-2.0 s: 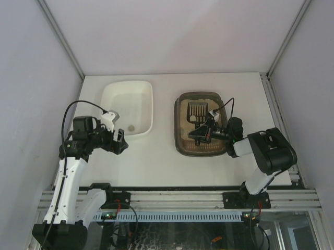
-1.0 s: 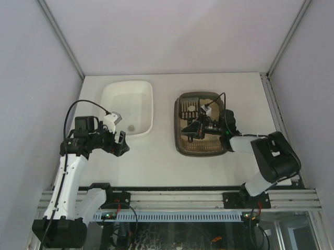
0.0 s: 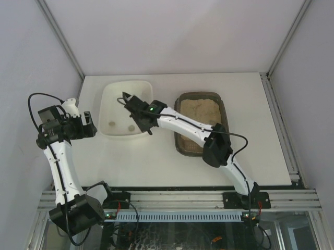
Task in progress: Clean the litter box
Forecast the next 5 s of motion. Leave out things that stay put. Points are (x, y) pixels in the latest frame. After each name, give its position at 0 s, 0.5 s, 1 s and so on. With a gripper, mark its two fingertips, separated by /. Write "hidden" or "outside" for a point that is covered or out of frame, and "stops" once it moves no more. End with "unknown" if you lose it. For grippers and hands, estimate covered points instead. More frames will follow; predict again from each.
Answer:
black slotted litter scoop: (134, 108) (135, 113) (154, 111) (193, 113) (206, 122) (206, 122) (205, 119) (204, 119) (205, 118) (204, 117) (200, 116)
robot's left gripper: (79, 131)/(96, 129) (79, 132)/(96, 130) (88, 131)/(103, 129) (100, 129)/(113, 127) (102, 127)/(114, 127) stops
robot's right gripper: (145, 128)/(147, 127) (151, 128)/(152, 127) (162, 126)/(164, 125) (194, 136)/(196, 136) (209, 149)/(211, 149) (211, 145)/(213, 145) (208, 142)/(210, 142) (204, 142)/(206, 143) (200, 139)/(202, 140) (198, 137)/(200, 138) (192, 134)/(193, 135)

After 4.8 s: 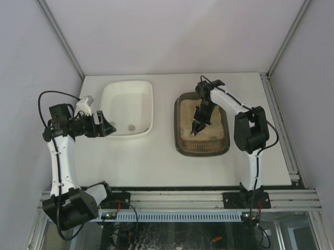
black slotted litter scoop: (199, 116) (201, 116) (202, 118) (203, 120) (207, 120) (209, 121) (211, 117) (205, 119) (204, 117) (200, 117) (200, 115)
grey-green litter clump: hidden hidden hidden (198, 119) (201, 117) (203, 115) (206, 114) (200, 117) (197, 118) (194, 118) (194, 116)
robot's left gripper: (103, 129)/(116, 129) (103, 129)/(115, 129) (104, 128)/(116, 127) (104, 128)/(116, 128) (106, 131)/(117, 131) (105, 136)/(118, 136) stops
robot's right gripper: (193, 134)/(195, 135) (191, 135)/(192, 135) (192, 138)/(193, 139) (194, 139)/(195, 140) (196, 140)/(197, 141) (198, 140)/(199, 141) (198, 138)/(198, 138) (195, 136)/(195, 136) (193, 133)/(193, 134) (190, 133)/(190, 134) (191, 131)/(191, 132)

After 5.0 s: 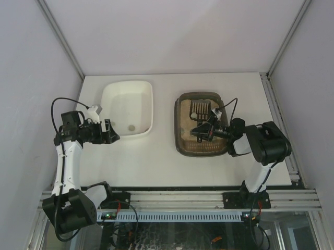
black slotted litter scoop: (200, 115) (200, 115) (189, 102) (162, 97) (131, 106) (135, 110) (164, 80) (217, 88) (243, 98) (230, 108) (211, 119)
grey-green litter clump: (194, 116) (195, 115) (183, 106) (158, 102) hidden hidden (133, 131) (133, 131) hidden hidden (133, 131)
robot's left gripper: (106, 137)/(119, 137) (108, 137)/(120, 138) (107, 137)/(120, 138) (85, 122)/(102, 123) (73, 128)/(91, 124) (73, 127)/(91, 123) (88, 122)/(107, 118) (141, 101)/(160, 100) (167, 104)/(184, 103) (168, 108)/(185, 108) (164, 89)/(179, 91)
robot's right gripper: (190, 131)/(190, 132) (191, 130)/(191, 131) (186, 124)/(186, 124) (165, 129)/(165, 130) (138, 129)/(140, 128) (153, 128)/(154, 127) (163, 109)/(164, 108) (205, 118)/(206, 118) (225, 120)/(227, 121) (213, 135)/(214, 136) (201, 139)/(203, 140)

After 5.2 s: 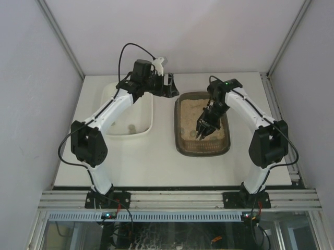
black slotted litter scoop: (204, 122) (207, 127) (202, 129) (195, 131) (196, 132) (202, 132) (206, 131) (204, 126) (200, 125) (193, 123) (197, 124)
grey-green litter clump: (193, 134) (193, 134) (193, 134) hidden hidden hidden (191, 122) (191, 122) (190, 123) (189, 124) (192, 123)
robot's left gripper: (166, 91)/(179, 94) (166, 98)/(178, 101) (166, 98)/(177, 100) (161, 99)/(171, 101) (156, 102)/(166, 105) (147, 107)/(158, 112) (135, 115)/(147, 123) (125, 120)/(139, 128) (119, 122)/(134, 129) stops
robot's right gripper: (198, 139)/(200, 140) (199, 146)/(201, 147) (193, 146)/(195, 147) (187, 144)/(189, 145) (183, 145)/(185, 146) (192, 151)/(193, 152) (197, 148)/(198, 149) (195, 141)/(196, 142) (194, 140)/(195, 141) (187, 137)/(188, 138) (189, 138)/(190, 139)

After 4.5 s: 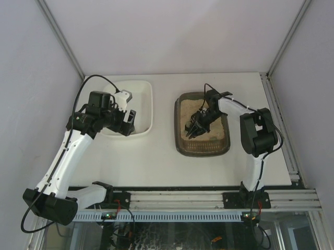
black slotted litter scoop: (193, 123) (197, 124) (201, 124) (205, 122) (206, 115) (207, 114) (204, 114) (195, 115) (192, 114) (168, 112) (143, 111)
grey-green litter clump: (188, 124) (192, 123) (195, 121) (198, 117) (200, 110) (205, 115) (207, 115) (199, 117) (189, 115) (165, 122) (141, 128)
robot's left gripper: (119, 122)/(134, 129) (119, 122)/(134, 129) (119, 124)/(134, 131) (120, 126)/(134, 132) (119, 127)/(134, 134) (119, 127)/(134, 134) (119, 127)/(134, 134) (107, 124)/(121, 125) (107, 121)/(121, 122) (93, 123)/(108, 121) (78, 122)/(95, 118)
robot's right gripper: (187, 137)/(188, 139) (188, 137)/(190, 139) (193, 140)/(194, 141) (195, 142)/(196, 143) (196, 132)/(196, 132) (193, 135)/(193, 136) (193, 131)/(193, 132) (187, 134)/(187, 135) (185, 134)/(185, 134) (170, 121)/(171, 122) (138, 117)/(140, 117)

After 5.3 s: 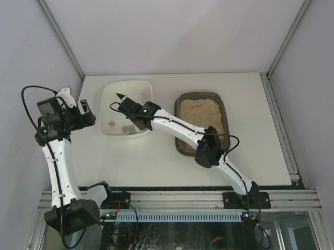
black slotted litter scoop: (130, 108) (152, 102) (202, 116) (200, 129) (197, 130) (194, 131) (192, 131) (194, 129) (198, 129) (208, 131) (202, 123)
grey-green litter clump: (125, 129) (122, 106) hidden (127, 103) hidden hidden hidden hidden (125, 103) stops
grey-green litter clump: hidden (187, 133) (187, 133) (187, 133) (186, 132) (186, 132) (186, 130) (188, 125) (192, 123) (204, 124) (197, 115)
robot's left gripper: (77, 121)/(94, 117) (94, 120)/(110, 119) (145, 104)/(157, 109) (167, 89)/(179, 90) (176, 91)/(187, 90) (176, 96)/(187, 95) (174, 98)/(184, 97) (171, 100)/(181, 100) (157, 96)/(169, 101) (135, 116)/(148, 127) (120, 137)/(134, 148)
robot's right gripper: (146, 123)/(148, 121) (161, 117)/(162, 116) (198, 140)/(200, 141) (196, 146)/(197, 147) (193, 147)/(194, 148) (185, 142)/(186, 143) (186, 144)/(188, 145) (186, 143)/(187, 145) (191, 146)/(192, 147) (196, 150)/(197, 151) (192, 142)/(192, 143)

